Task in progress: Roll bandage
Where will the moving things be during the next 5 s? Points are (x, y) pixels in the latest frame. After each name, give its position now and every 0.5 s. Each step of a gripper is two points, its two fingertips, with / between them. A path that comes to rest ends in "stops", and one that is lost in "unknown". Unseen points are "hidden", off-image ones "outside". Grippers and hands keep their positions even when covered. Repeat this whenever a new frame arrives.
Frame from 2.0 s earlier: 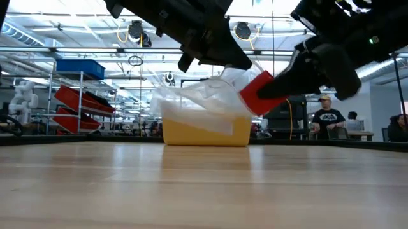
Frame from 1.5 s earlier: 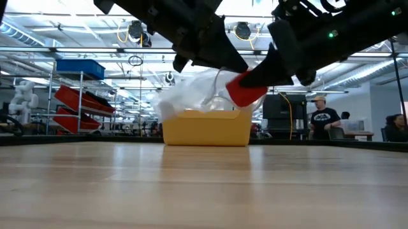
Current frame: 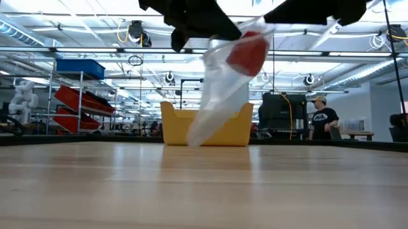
red bandage roll: (247, 53) (225, 103) (224, 106) (210, 110) (198, 119) (191, 135) (200, 138) stops
clear plastic zip bag: (229, 80) (223, 94) (223, 94) (208, 89) (198, 104) (188, 130) (189, 137) stops
robot's left gripper: (238, 38)/(238, 38) (229, 46)/(229, 46) (229, 45)/(229, 45) (203, 16)/(205, 13) (187, 26)/(190, 21) (179, 48)/(183, 44) (182, 45)/(186, 40) (206, 64)/(210, 60) (212, 69)/(217, 65) stops
robot's right gripper: (267, 19)/(268, 17) (295, 26)/(289, 26) (294, 55)/(287, 55) (258, 55)/(258, 55) (245, 63)/(245, 63) (244, 115)/(244, 114) (274, 88)/(272, 91) outside/(402, 105) outside outside outside

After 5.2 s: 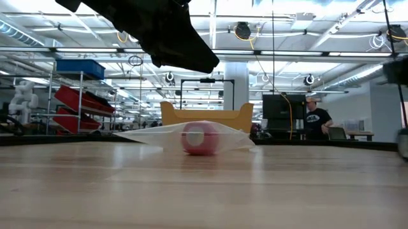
green bandage roll: (405, 144) (367, 145) (360, 146) (360, 146) (360, 146) (352, 146) (346, 146) (346, 146) (348, 146) (355, 146) (365, 146)
robot's left gripper: (212, 69)/(217, 64) (225, 73)/(230, 68) (240, 82)/(243, 81) (252, 71)/(255, 67) (255, 83)/(255, 85) (263, 107)/(261, 115) (292, 121)/(294, 130) (302, 128)/(309, 134) (307, 124)/(316, 130) (319, 133)/(330, 140) (330, 137)/(336, 140)
robot's right gripper: outside (376, 136)/(370, 134) (357, 123)/(355, 119) (365, 112)/(364, 109) (379, 129)/(378, 128) (344, 130)/(344, 128) (321, 124)/(321, 122) (331, 119)/(332, 117) (331, 119)/(332, 117) (339, 123)/(339, 122) (343, 123)/(344, 122)

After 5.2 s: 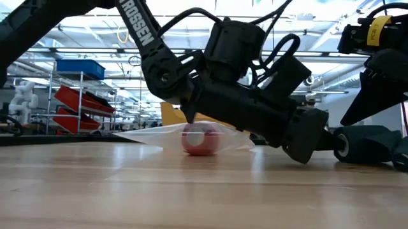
green bandage roll: (368, 146) (334, 105) (300, 64) (256, 37) (213, 28) (200, 39) (202, 50) (199, 37) (197, 30) (197, 29) (195, 27)
robot's left gripper: (340, 145)/(341, 145) (331, 120)/(331, 121) (286, 45)/(286, 45) (235, 11)/(235, 11) (196, 13)/(196, 13) (182, 11)/(182, 11) (188, 26)/(188, 26) (185, 37)/(185, 37) (187, 57)/(187, 57) (187, 38)/(187, 38) (186, 35)/(186, 35)
robot's right gripper: (345, 124)/(345, 123) (339, 93)/(340, 94) (342, 40)/(342, 43) (337, 27)/(337, 31) (290, 25)/(289, 28) (241, 15)/(238, 28) (205, 34)/(204, 54) (200, 9)/(200, 9) outside outside (197, 10)/(199, 16)

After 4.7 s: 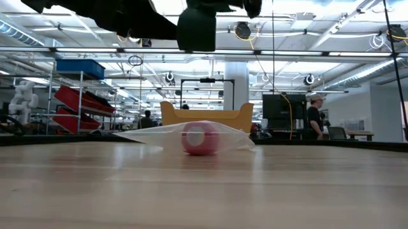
red bandage roll: (200, 138) (200, 138) (200, 138) (200, 138) (200, 138) (200, 138) (200, 138) (200, 138) (203, 138) (213, 139) hidden
clear plastic zip bag: (188, 137) (188, 137) (188, 137) (188, 137) (188, 137) (188, 137) (188, 137) (188, 137) (190, 137) (199, 137) (199, 137)
green bandage roll: (197, 27) (194, 27) (194, 29) (199, 30) (205, 29) (212, 29) (216, 23) (219, 29) (202, 43) (164, 129) (229, 141)
robot's left gripper: (186, 37)/(186, 37) (184, 31)/(184, 31) (184, 24)/(184, 24) outside outside outside outside outside (203, 6)/(203, 6) (194, 29)/(194, 29) (173, 54)/(173, 54)
robot's right gripper: outside (197, 6)/(203, 22) (218, 27)/(223, 40) (236, 33)/(235, 40) (237, 26)/(235, 39) (214, 52)/(217, 61) (212, 69)/(212, 69) (223, 93)/(223, 93) (213, 32)/(213, 32) (221, 79)/(221, 79) (238, 85)/(238, 86)

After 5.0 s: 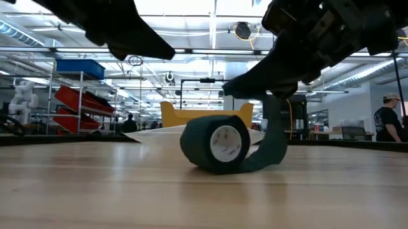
green bandage roll: (229, 141) (231, 145) (230, 147) (231, 149) (243, 154) (237, 153) (229, 151) (232, 152) (227, 130) (217, 93) (212, 64)
robot's left gripper: (173, 54)/(173, 54) (177, 78)/(177, 78) (180, 111)/(180, 111) (192, 126)/(192, 126) (153, 117)/(153, 117) (156, 126)/(158, 128) (166, 134)/(175, 139) (177, 140)/(180, 143) (183, 139)/(184, 139) (189, 84)/(189, 83) (193, 33)/(193, 33)
robot's right gripper: (238, 85)/(238, 86) (296, 108)/(285, 116) (255, 142)/(255, 142) (219, 164)/(219, 164) (211, 154)/(211, 154) (213, 150)/(214, 150) (206, 143)/(207, 143) (201, 137)/(201, 137) (211, 114)/(211, 115) (250, 26)/(249, 29) (279, 66)/(278, 67)

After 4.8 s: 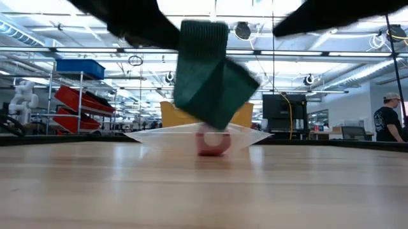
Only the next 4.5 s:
green bandage roll: (210, 71) (215, 54) (215, 53) (224, 27) (213, 26) (206, 28) (207, 34) (209, 36) (215, 37) (221, 37)
robot's left gripper: (191, 49)/(191, 49) (195, 32)/(195, 32) (197, 32)/(197, 32) (201, 43)/(201, 43) (200, 45)/(200, 45) (197, 39)/(197, 39) (197, 33)/(197, 33) (199, 20)/(199, 20) (201, 12)/(201, 12) (205, 2)/(205, 1)
robot's right gripper: (275, 34)/(273, 35) (266, 59)/(264, 58) (236, 72)/(236, 72) (258, 7)/(258, 7) outside outside (232, 16)/(232, 16) (236, 15)/(234, 20) (240, 48)/(239, 51) (252, 71)/(249, 76)

